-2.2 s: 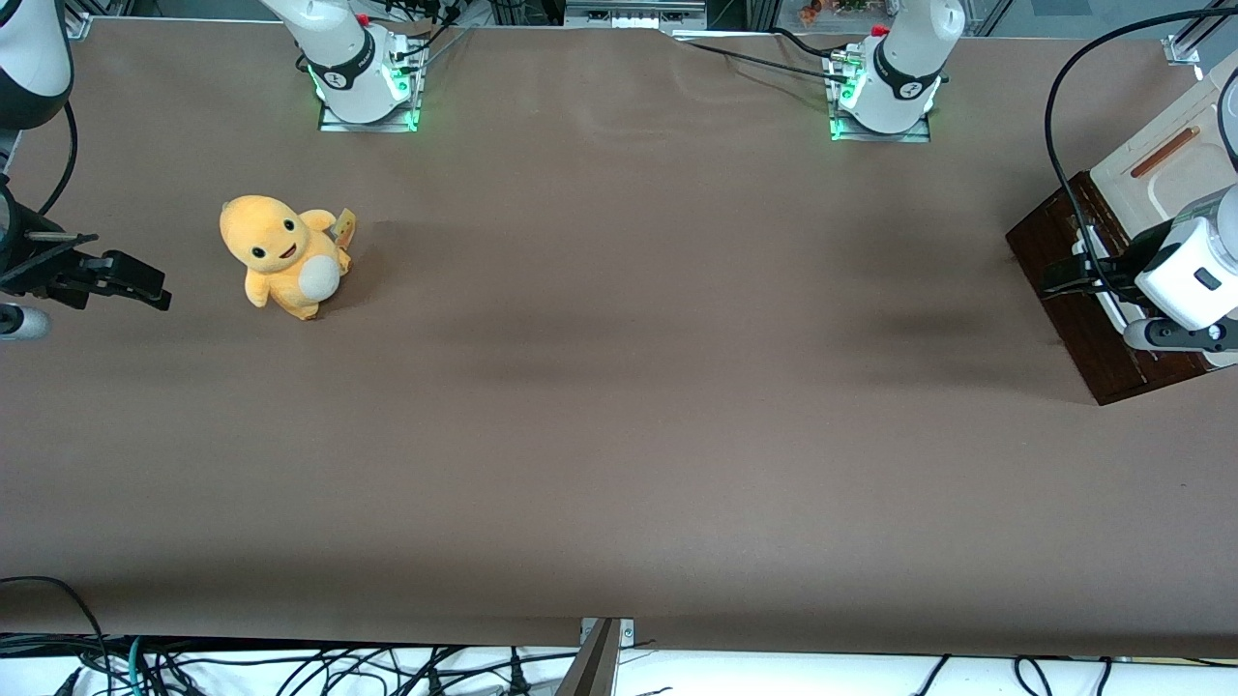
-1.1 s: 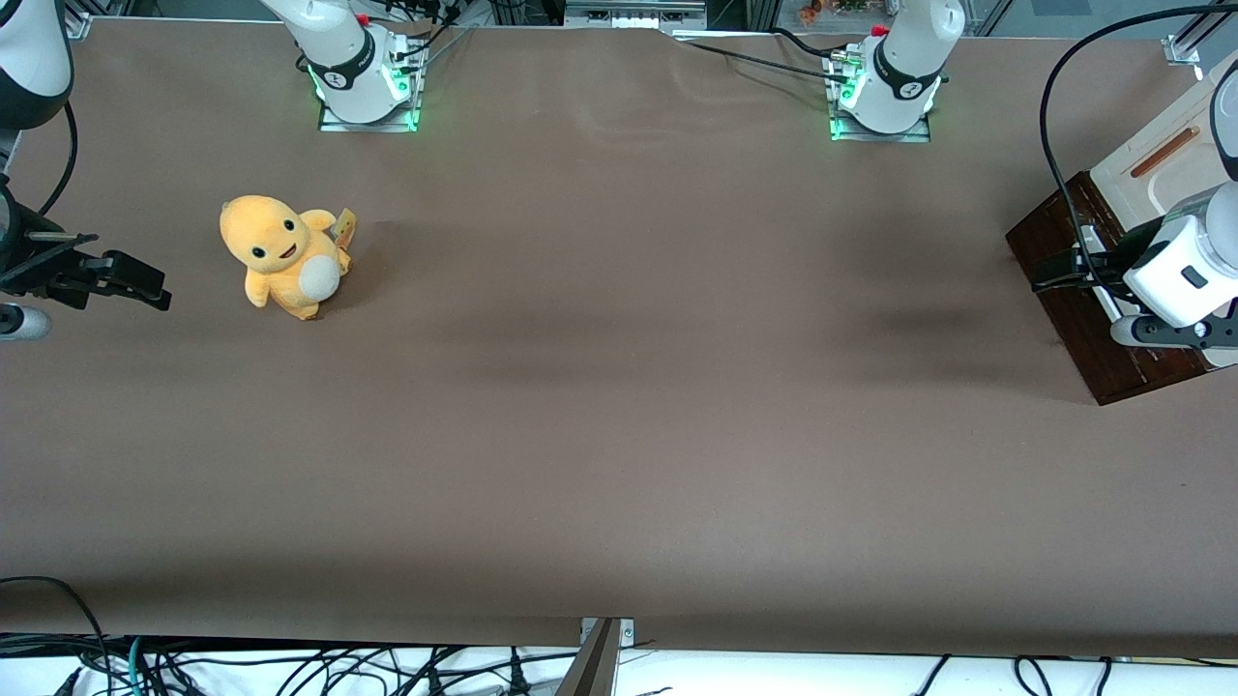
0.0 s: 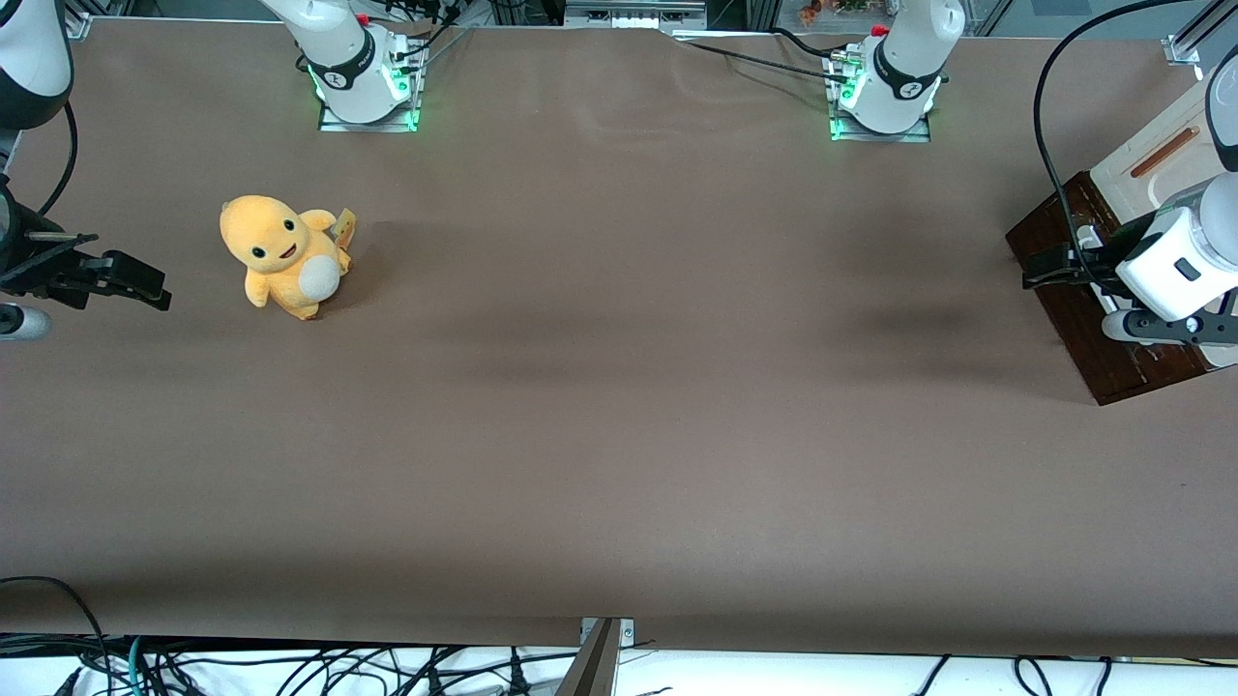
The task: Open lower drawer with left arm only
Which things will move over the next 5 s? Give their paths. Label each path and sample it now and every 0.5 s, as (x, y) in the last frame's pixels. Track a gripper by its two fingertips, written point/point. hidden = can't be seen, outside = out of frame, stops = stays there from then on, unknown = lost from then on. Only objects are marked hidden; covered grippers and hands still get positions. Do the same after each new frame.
gripper: (1027, 281)/(1100, 286) (1022, 280)/(1094, 284) (996, 284)/(1074, 275) (986, 300)/(1061, 281) (990, 312)/(1058, 289) (1004, 319)/(1068, 295) (1031, 318)/(1091, 292) (1037, 320)/(1094, 293) (1061, 314)/(1114, 285) (1061, 318)/(1109, 287) (1072, 313)/(1118, 284)

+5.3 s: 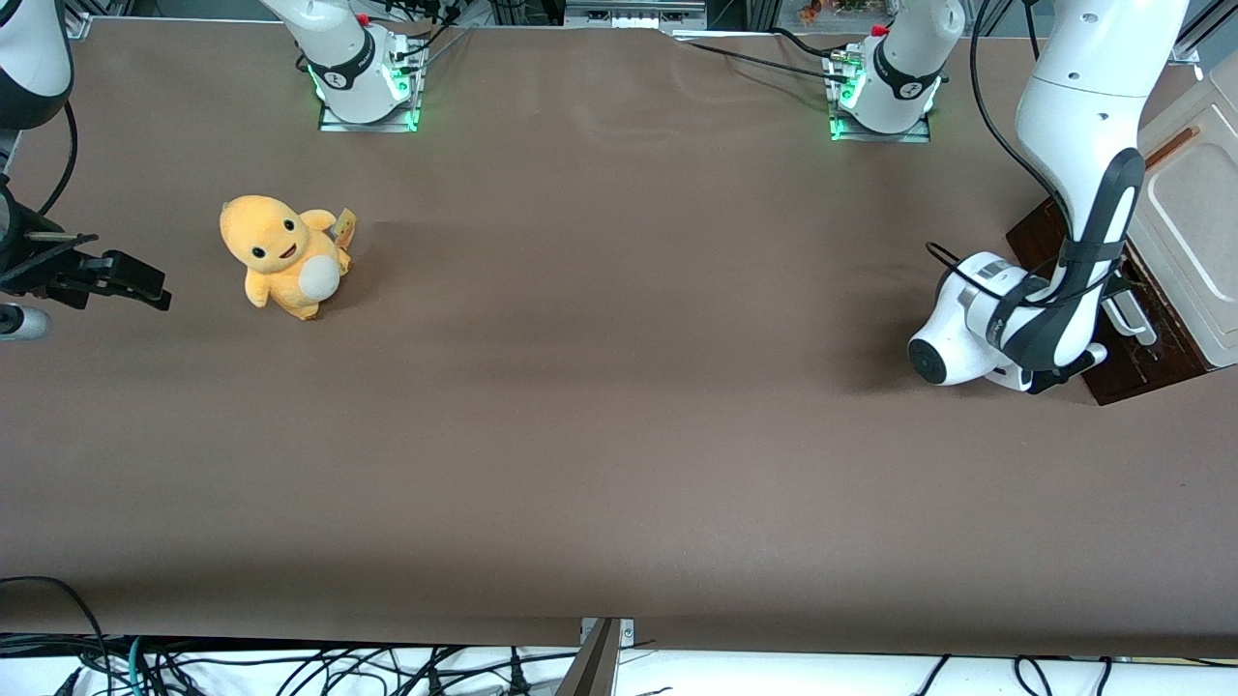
dark wooden lower drawer with white handle: (1174, 265) (1174, 265) (1174, 265) (1173, 265) (1172, 265) (1167, 266) (1157, 268) (1147, 270) (1139, 272) stops
gripper: (1078, 311)/(1124, 282) (1089, 307)/(1132, 280) (1100, 300)/(1129, 282) (1106, 296)/(1118, 288) (1106, 295)/(1115, 290) (1103, 297)/(1112, 291) (1088, 299)/(1097, 294) (1080, 301)/(1089, 296) (1070, 304)/(1079, 298) stops

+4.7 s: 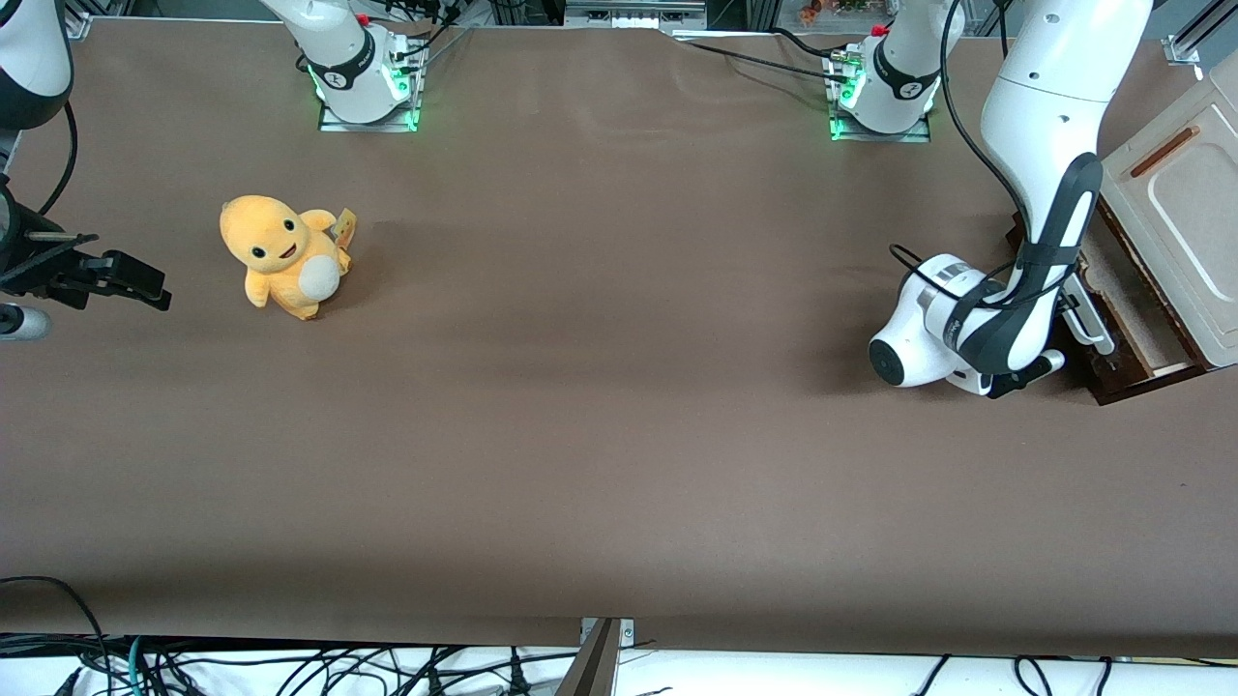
dark wooden lower drawer with white handle: (1134, 273) (1129, 275) (1126, 275) (1116, 276) stops
gripper: (1065, 304)/(1074, 299) (1061, 306)/(1070, 300) (1058, 306)/(1067, 300) (1047, 305)/(1056, 300) (1046, 305)/(1055, 300) (1021, 309)/(1056, 286) (1008, 314)/(1051, 286) (968, 329)/(1019, 301) (942, 330)/(1007, 306) (965, 318)/(1043, 302) (967, 318)/(1047, 306)

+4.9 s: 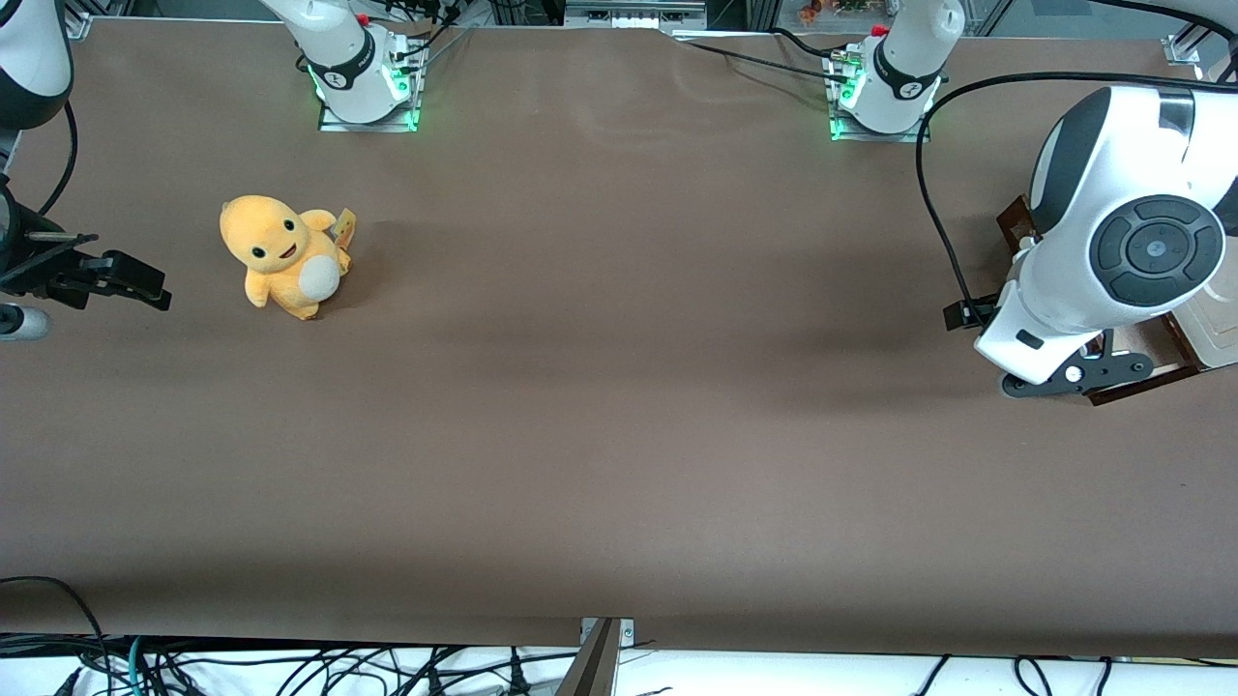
gripper: (967, 319)/(1046, 304) (994, 318)/(1074, 313) (1010, 316)/(1091, 313) (998, 306)/(1080, 305) (999, 301)/(1081, 304) (1010, 298)/(1093, 300) (1006, 296)/(1087, 299) (1045, 311)/(1125, 316) (1046, 329)/(1122, 336) (1045, 303)/(1119, 312) (1052, 288)/(1127, 296)

